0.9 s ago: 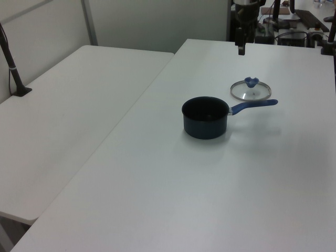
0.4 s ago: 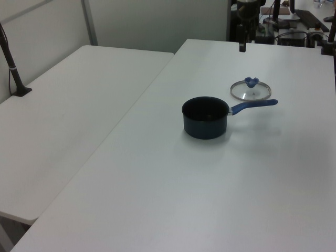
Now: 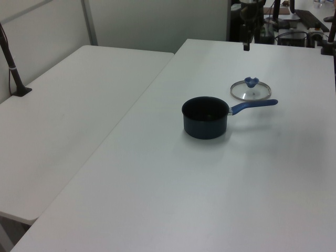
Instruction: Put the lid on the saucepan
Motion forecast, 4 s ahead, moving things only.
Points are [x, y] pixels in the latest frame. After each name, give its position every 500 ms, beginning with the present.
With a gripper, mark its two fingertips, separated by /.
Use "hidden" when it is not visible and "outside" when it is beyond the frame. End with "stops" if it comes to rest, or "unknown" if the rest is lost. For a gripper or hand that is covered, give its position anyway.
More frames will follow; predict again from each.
glass lid with blue knob: [251, 90] [251, 90] [251, 89] [249, 86] [237, 73] [212, 94] [207, 102] [205, 108] [205, 108]
gripper: [257, 40]/[247, 51] [260, 58]/[255, 69] [253, 79]/[249, 89] [252, 80]/[250, 87] [238, 60]/[234, 68] [213, 87]/[207, 96] [208, 94]/[202, 104] [207, 96]/[201, 108] [213, 66]/[204, 80]

